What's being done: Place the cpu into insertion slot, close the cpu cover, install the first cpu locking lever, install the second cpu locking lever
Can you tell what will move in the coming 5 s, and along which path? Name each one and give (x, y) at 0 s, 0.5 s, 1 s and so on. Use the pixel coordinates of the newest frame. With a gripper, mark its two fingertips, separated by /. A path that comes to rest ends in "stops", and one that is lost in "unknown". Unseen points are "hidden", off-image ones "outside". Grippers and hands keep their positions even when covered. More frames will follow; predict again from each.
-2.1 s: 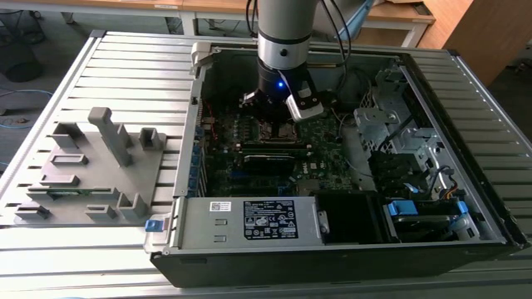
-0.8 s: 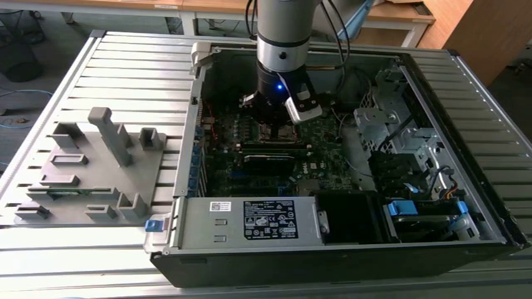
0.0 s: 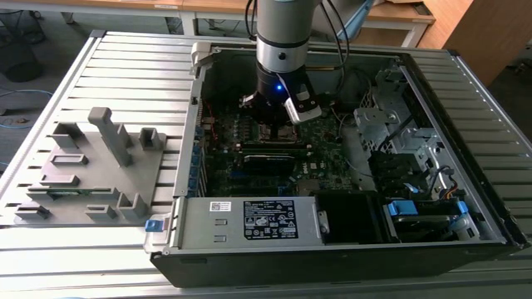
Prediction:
gripper: (277, 136)/(277, 136) (277, 136)/(277, 136) (277, 136)/(277, 136) (276, 136)/(276, 136) (275, 136)/(274, 136) (273, 137)/(273, 137) (271, 139)/(270, 139) stops

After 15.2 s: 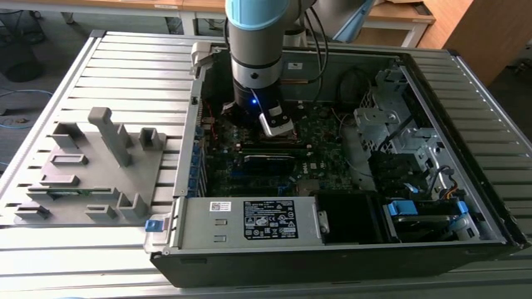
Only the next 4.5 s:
gripper: (260, 138)/(260, 138) (260, 134)/(260, 134) (261, 133)/(261, 133) (269, 133)/(268, 133) (273, 132)/(273, 131) (274, 128)/(274, 128) (278, 127)/(278, 127) (278, 126)/(278, 126) stops

